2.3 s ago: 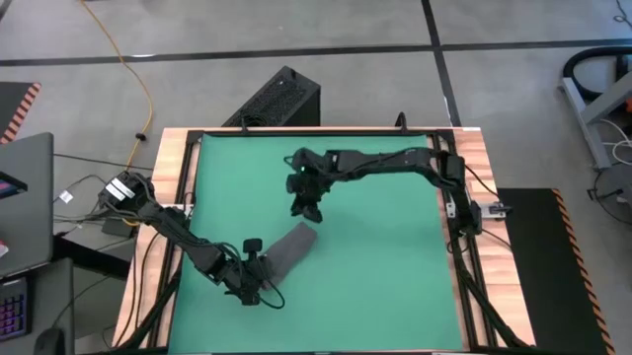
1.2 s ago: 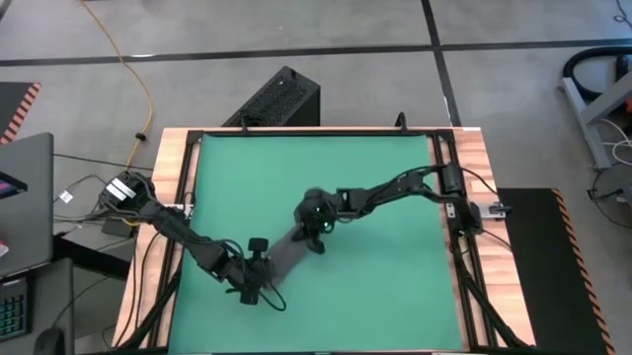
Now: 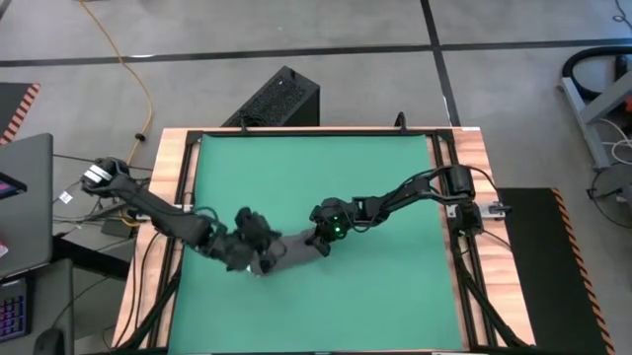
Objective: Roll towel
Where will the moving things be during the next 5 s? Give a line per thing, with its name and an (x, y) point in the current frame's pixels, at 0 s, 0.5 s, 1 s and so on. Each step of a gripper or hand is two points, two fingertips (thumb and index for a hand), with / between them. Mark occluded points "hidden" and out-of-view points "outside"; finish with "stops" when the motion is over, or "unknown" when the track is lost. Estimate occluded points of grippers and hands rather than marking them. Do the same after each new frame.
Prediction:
grey rolled towel: (286, 251) (285, 251) (284, 248) (284, 245) (284, 242) stops
robot's left gripper: (283, 233)/(283, 233) (271, 261)/(271, 261) (253, 267)/(253, 267) (260, 248)/(260, 248) (260, 252)/(260, 252) (267, 240)/(267, 240) (262, 243)/(262, 243) (262, 243)/(262, 243) (266, 245)/(266, 245) (241, 209)/(241, 209) (215, 194)/(215, 194)
robot's right gripper: (310, 246)/(310, 246) (309, 243)/(309, 243) (309, 242)/(309, 242) (309, 242)/(309, 242) (309, 242)/(309, 242) (308, 242)/(309, 242) (308, 240)/(309, 240) (305, 235)/(306, 234) (305, 219)/(305, 217) (351, 176)/(352, 174) (416, 178)/(416, 175)

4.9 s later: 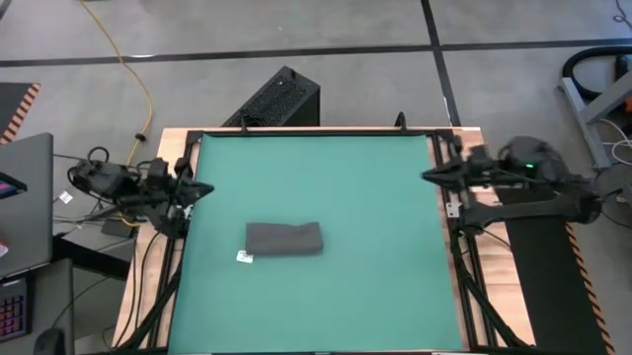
human hand: outside outside outside outside outside outside outside outside outside (28, 349)/(46, 346) (35, 342)/(56, 336)
robot's left gripper: (215, 189)/(215, 189) (234, 230)/(234, 230) (243, 237)/(243, 237) (247, 240)/(247, 240) (245, 244)/(245, 244) (243, 249)/(243, 249) (243, 248)/(243, 248) (239, 255)/(239, 255) stops
robot's right gripper: (411, 176)/(410, 173) (409, 191)/(409, 188) (397, 198)/(396, 196) (394, 200)/(394, 197) (394, 200)/(394, 197) (397, 220)/(395, 217) stops

